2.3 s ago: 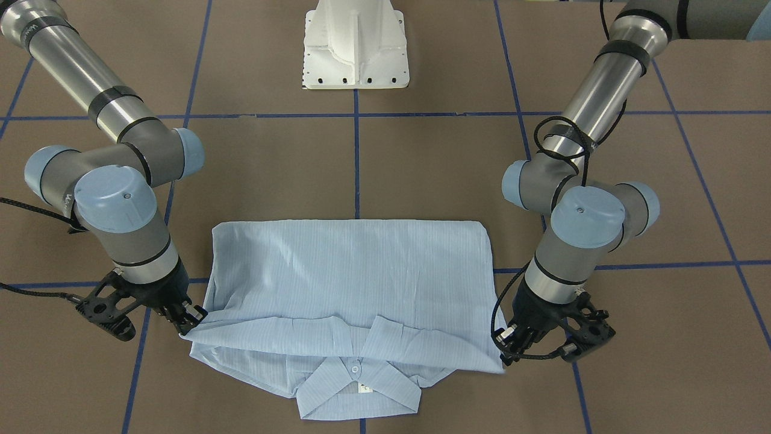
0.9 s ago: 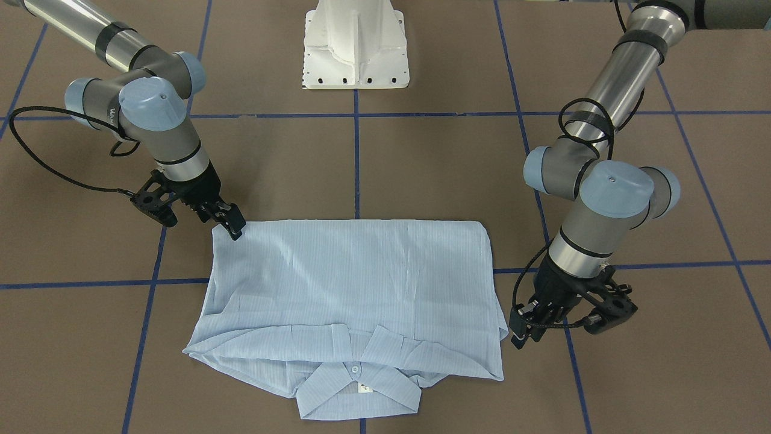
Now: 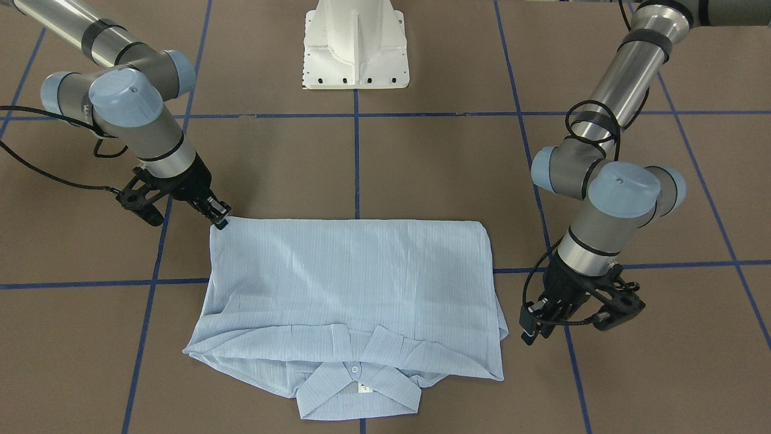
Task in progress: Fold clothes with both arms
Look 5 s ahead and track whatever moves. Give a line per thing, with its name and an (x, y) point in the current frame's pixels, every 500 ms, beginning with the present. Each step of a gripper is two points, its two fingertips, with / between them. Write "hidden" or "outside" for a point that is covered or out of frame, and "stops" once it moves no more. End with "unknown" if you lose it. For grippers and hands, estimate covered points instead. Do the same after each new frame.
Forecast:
light blue shirt: (352, 307) (320, 240) (292, 178) (294, 178) (296, 179) (300, 181) (305, 183) (320, 193) (367, 228) (382, 242) (393, 253)
robot's left gripper: (542, 336)/(526, 342) (538, 333)/(523, 339) (523, 303)/(507, 307) (471, 224)/(454, 227) (440, 182)/(419, 189) (427, 179)/(406, 186) (420, 184)/(405, 190) (439, 216)/(439, 217) (488, 306)/(487, 306) (500, 348)/(495, 350) (509, 323)/(492, 328)
robot's right gripper: (223, 225)/(223, 225) (228, 142)/(227, 142) (248, 47)/(247, 46) (259, 48)/(237, 44) (248, 127)/(216, 116) (247, 154)/(216, 142) (246, 158)/(215, 146) (246, 160)/(215, 148) (249, 159)/(218, 147) (284, 161)/(251, 152) (330, 153)/(297, 148)

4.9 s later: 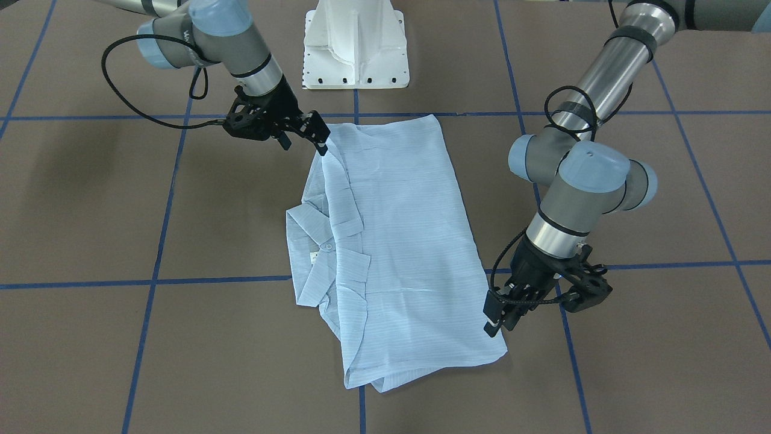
robot's left gripper: (506, 329)/(489, 334) (516, 318)/(499, 323) (523, 315)/(507, 319) (525, 313)/(509, 318) (527, 308)/(511, 312) (530, 303)/(514, 306) (530, 300)/(514, 303) (530, 298)/(515, 302) (530, 295)/(515, 298) stops
robot's right gripper: (324, 154)/(291, 149) (340, 150)/(305, 146) (343, 138)/(305, 143) (334, 139)/(298, 148) (318, 158)/(282, 168) (283, 161)/(243, 170) (290, 148)/(248, 153) (315, 153)/(274, 155) (339, 151)/(306, 138) (341, 148)/(321, 127) (338, 148)/(320, 127)

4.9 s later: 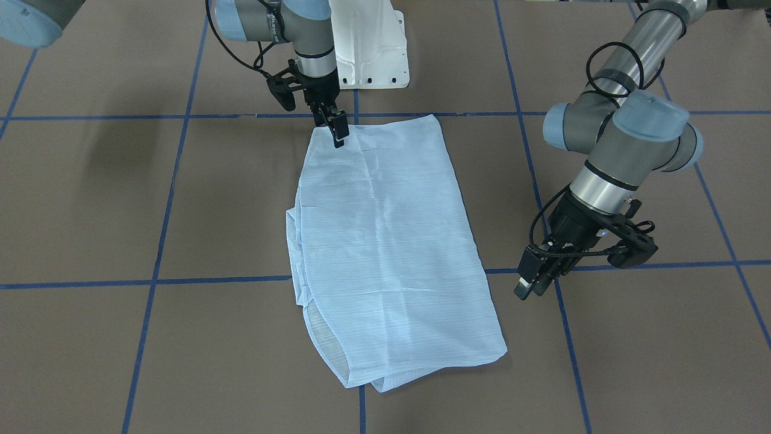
light blue shirt: (389, 256) (389, 256) (389, 256) (389, 256) (389, 256) (389, 256) (389, 256) (389, 256) (389, 256) (389, 255) (374, 221)
robot's left gripper: (535, 294)/(519, 297) (535, 294)/(519, 297) (536, 294)/(520, 298) (540, 283)/(525, 286) (491, 190)/(481, 194) (445, 127)/(437, 134) (435, 114)/(427, 121) (433, 115)/(426, 122) (433, 118)/(427, 124) (421, 122)/(421, 122) (408, 92)/(408, 92)
robot's right gripper: (339, 146)/(321, 126) (336, 149)/(318, 129) (332, 144)/(327, 138) (332, 145)/(332, 145) (333, 144)/(333, 143) (333, 143)/(333, 143) (332, 142)/(332, 142) (332, 142)/(332, 142) (332, 142)/(332, 142) (333, 139)/(332, 139) (320, 100)/(320, 100)

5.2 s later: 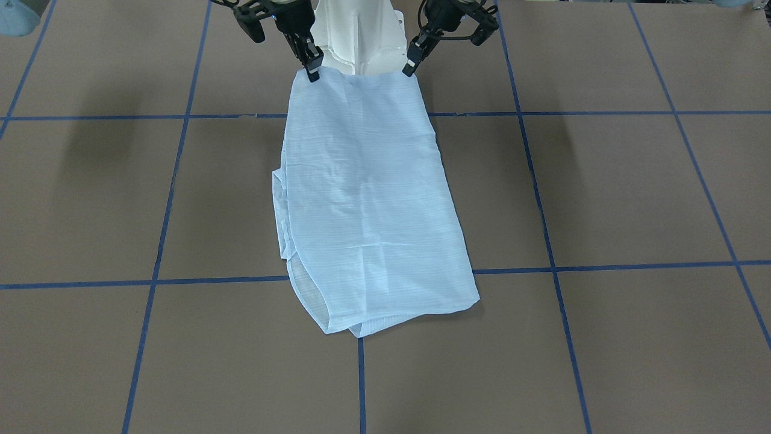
light blue shirt: (367, 207) (367, 215) (366, 223) (368, 232) (372, 242) (376, 251) stops
robot's left gripper: (406, 78)/(406, 78) (407, 53)/(407, 53) (415, 112)/(415, 112) (438, 205)/(438, 205) (469, 279)/(468, 279) (489, 296)/(476, 305) (538, 289)/(506, 301) (659, 263)/(614, 257) outside/(746, 215) outside outside
robot's right gripper: (315, 83)/(315, 83) (300, 74)/(300, 74) (315, 154)/(315, 153) (330, 228)/(330, 228) (342, 285)/(342, 285) (352, 315)/(333, 297) (287, 343)/(251, 317) (114, 346)/(69, 332) outside outside outside

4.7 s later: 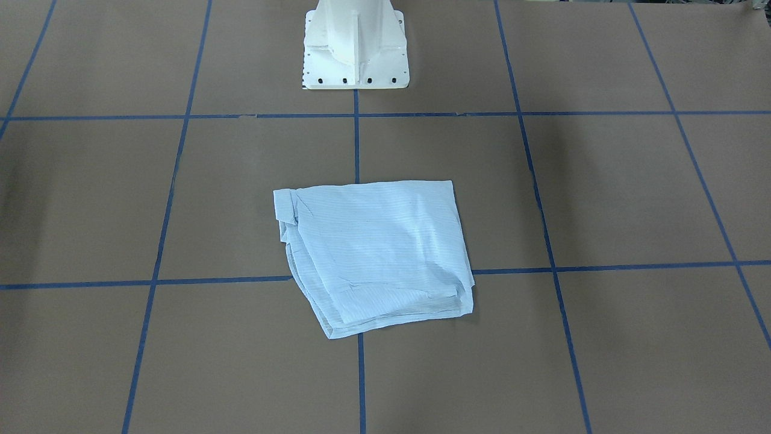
robot's left gripper: outside outside outside outside/(770, 152) outside/(769, 146) outside/(770, 144) outside outside stops

